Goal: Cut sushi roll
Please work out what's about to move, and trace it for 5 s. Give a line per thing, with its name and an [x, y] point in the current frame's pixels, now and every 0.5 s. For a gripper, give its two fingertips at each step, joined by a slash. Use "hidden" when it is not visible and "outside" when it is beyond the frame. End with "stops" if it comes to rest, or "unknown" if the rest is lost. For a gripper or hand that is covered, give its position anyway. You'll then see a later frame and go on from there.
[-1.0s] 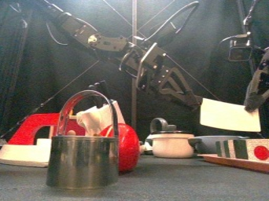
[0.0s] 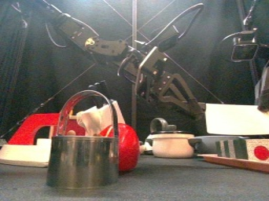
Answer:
left gripper: [200, 119]/[203, 112] [200, 121]/[203, 114] [199, 123]/[203, 117] [199, 124]/[203, 118] [198, 125]/[202, 119] [199, 127]/[203, 121] [199, 127]/[203, 121] [199, 126]/[203, 120] stops

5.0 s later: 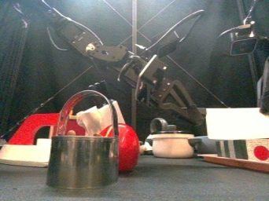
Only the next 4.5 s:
toy cleaver with white blade: [235, 122] [235, 122] [235, 122] [235, 122] [234, 122] [235, 122] [235, 122] [234, 123] [237, 129] [240, 136]
toy sushi roll: [245, 150] [245, 150] [245, 150] [245, 150] [245, 150] [245, 150] [245, 150] [246, 150] [249, 150] [251, 151]
left gripper: [200, 125]/[204, 120] [200, 125]/[204, 120] [200, 125]/[204, 120] [199, 126]/[203, 120] [199, 125]/[203, 120] [199, 125]/[203, 120] [200, 126]/[204, 121] [200, 128]/[203, 123] [199, 136]/[204, 131] [199, 143]/[206, 138]

